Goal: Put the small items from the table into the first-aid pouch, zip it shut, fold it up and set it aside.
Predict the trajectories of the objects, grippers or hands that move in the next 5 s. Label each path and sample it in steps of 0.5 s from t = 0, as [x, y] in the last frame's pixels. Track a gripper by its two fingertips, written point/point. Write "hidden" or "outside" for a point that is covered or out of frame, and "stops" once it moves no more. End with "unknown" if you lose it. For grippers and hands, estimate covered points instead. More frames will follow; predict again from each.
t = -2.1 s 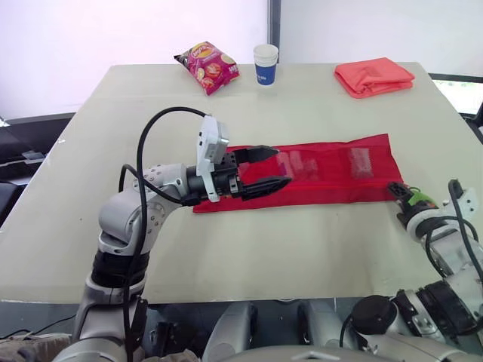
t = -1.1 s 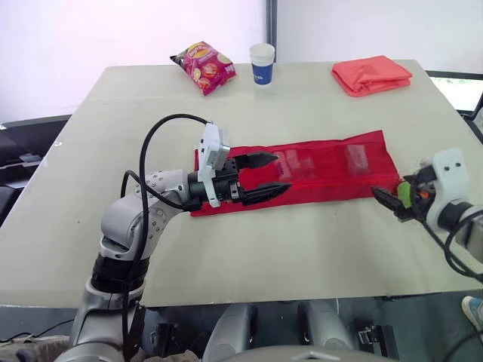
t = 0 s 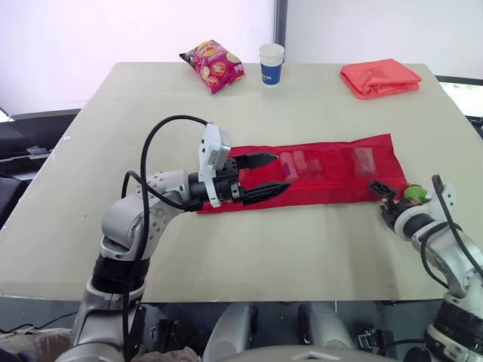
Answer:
red first-aid pouch: [303, 175] [297, 173] [298, 171] [298, 170] [261, 175] [243, 181] [243, 181] [245, 181] [247, 181] [250, 181] [254, 180]
left gripper: [278, 156]/[291, 183] [281, 158]/[294, 185] [278, 159]/[291, 186] [270, 160]/[283, 187] [252, 164]/[266, 189] [225, 176]/[240, 197] [205, 183]/[222, 198] [184, 184]/[194, 188] [181, 187]/[183, 189] [188, 189]/[190, 191] [195, 192]/[198, 194]
right gripper: [370, 184]/[380, 200] [373, 170]/[380, 184] [371, 170]/[375, 175] [362, 165]/[364, 167] [304, 177]/[306, 176] [268, 206]/[271, 201] [269, 200]/[277, 180] [283, 165]/[288, 156] [292, 166]/[293, 164] [292, 171]/[293, 170] [292, 176]/[293, 175]

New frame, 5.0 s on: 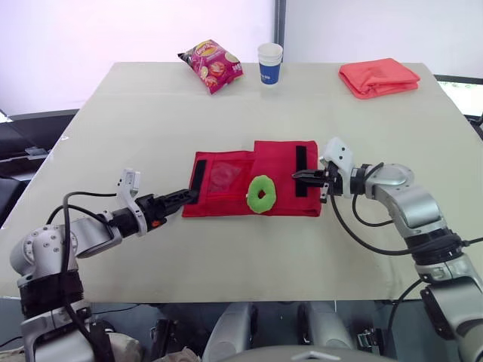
red first-aid pouch: [254, 180] [255, 180] [257, 180] [258, 179] [254, 176] [243, 168] [245, 156] [268, 155] [273, 160] [280, 158] [278, 159]
left gripper: [195, 192]/[198, 194] [197, 193]/[200, 195] [200, 195]/[202, 197] [205, 197]/[208, 199] [206, 193]/[208, 196] [195, 179]/[197, 181] [209, 155]/[211, 157] [266, 163]/[267, 166] [282, 179]/[288, 186] [291, 167]/[306, 182] [265, 139]/[273, 148]
right gripper: [292, 176]/[293, 175] [294, 178]/[294, 177] [295, 180]/[296, 178] [296, 180]/[297, 179] [295, 179]/[295, 177] [292, 174]/[292, 173] [288, 173]/[289, 171] [285, 175]/[285, 173] [290, 174]/[291, 173] [305, 172]/[305, 171] [318, 163]/[319, 161]

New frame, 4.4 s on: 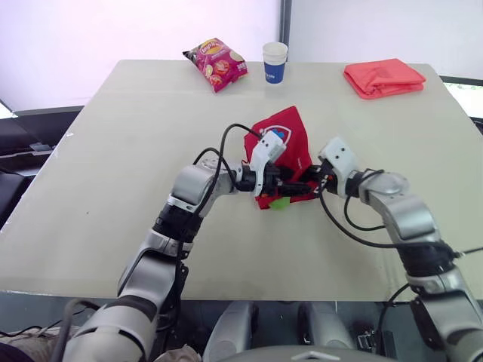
red first-aid pouch: [281, 158] [279, 159] [277, 159] [276, 161] [280, 165] [278, 167] [275, 165] [273, 163] [269, 161] [286, 184] [297, 200]
left gripper: [296, 173]/[312, 189] [270, 145]/[280, 155] [244, 117]/[247, 121] [259, 127]/[261, 130] [281, 140]/[283, 143] [293, 157]/[295, 159] [290, 164]/[292, 166] [284, 169]/[286, 171] [278, 171]/[280, 173] [287, 196]/[288, 199] [289, 208]/[290, 216]
right gripper: [302, 174]/[303, 173] [315, 165]/[316, 163] [329, 156]/[330, 153] [316, 163]/[318, 160] [303, 174]/[304, 172] [305, 180]/[312, 172] [298, 179]/[309, 166] [289, 177]/[303, 160] [280, 176]/[294, 156] [295, 201]/[309, 180] [304, 219]/[316, 202]

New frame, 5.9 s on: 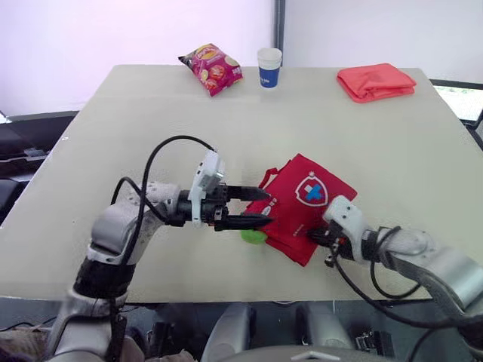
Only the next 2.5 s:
red first-aid pouch: [301, 209] [298, 208] [294, 207] [308, 195] [388, 156] [396, 164]
left gripper: [270, 195]/[273, 219] [254, 192]/[261, 221] [239, 188]/[249, 222] [243, 183]/[258, 216] [269, 171]/[287, 205] [268, 162]/[288, 190]
right gripper: [306, 233]/[309, 235] [306, 221]/[308, 223] [306, 208]/[308, 211] [327, 200]/[329, 202] [409, 158]/[412, 159] [461, 155]/[478, 126]

